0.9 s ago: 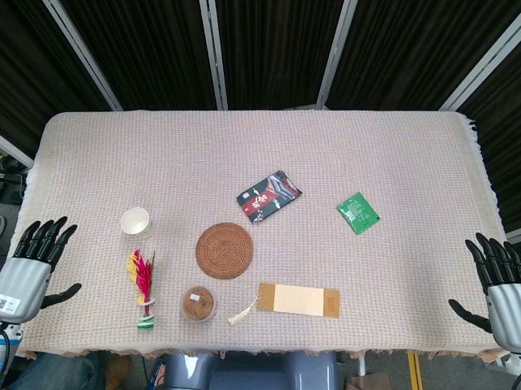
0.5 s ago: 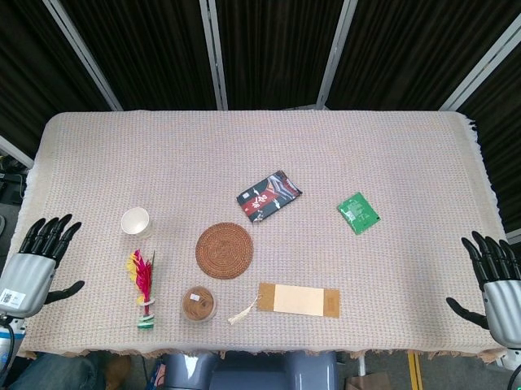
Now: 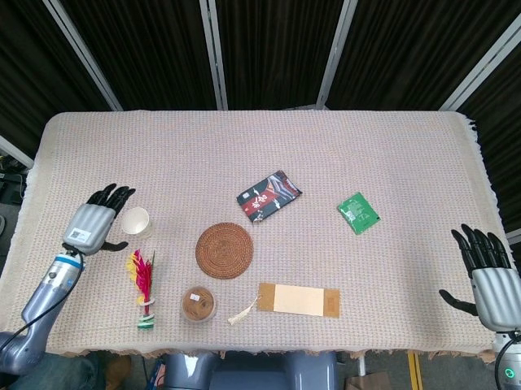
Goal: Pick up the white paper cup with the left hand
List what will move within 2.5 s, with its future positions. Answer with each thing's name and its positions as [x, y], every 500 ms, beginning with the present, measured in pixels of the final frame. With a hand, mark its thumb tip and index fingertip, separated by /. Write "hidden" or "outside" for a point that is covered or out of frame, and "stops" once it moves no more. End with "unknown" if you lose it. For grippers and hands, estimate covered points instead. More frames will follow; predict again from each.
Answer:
white paper cup: [137, 223] [137, 223] [142, 223] [187, 239] [217, 243] [229, 243]
left robot hand: [127, 244]/[134, 190] [136, 236]/[142, 203] [142, 234]/[144, 208] [186, 252]/[193, 224] [211, 258]/[224, 227] [205, 253]/[220, 203]
right robot hand: [440, 291]/[453, 231] [449, 289]/[462, 229] [451, 288]/[466, 228] [453, 287]/[469, 227] [460, 285]/[479, 225] [459, 286]/[478, 226]

